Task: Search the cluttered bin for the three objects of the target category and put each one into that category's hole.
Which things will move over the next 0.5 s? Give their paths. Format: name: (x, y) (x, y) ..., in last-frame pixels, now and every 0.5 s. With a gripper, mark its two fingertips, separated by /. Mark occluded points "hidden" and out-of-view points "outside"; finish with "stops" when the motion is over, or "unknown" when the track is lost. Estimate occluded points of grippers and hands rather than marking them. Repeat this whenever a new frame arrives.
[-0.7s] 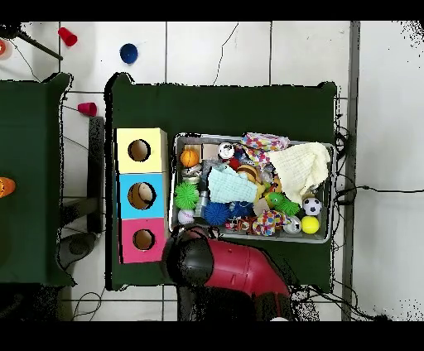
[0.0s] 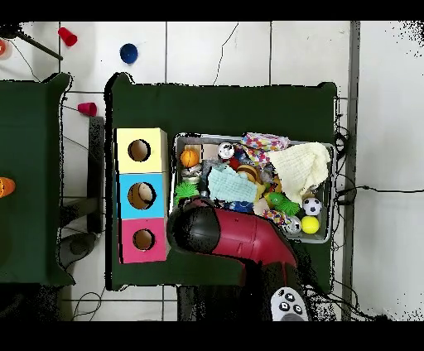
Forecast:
gripper: (199, 193)/(214, 194) (203, 175)/(217, 176)

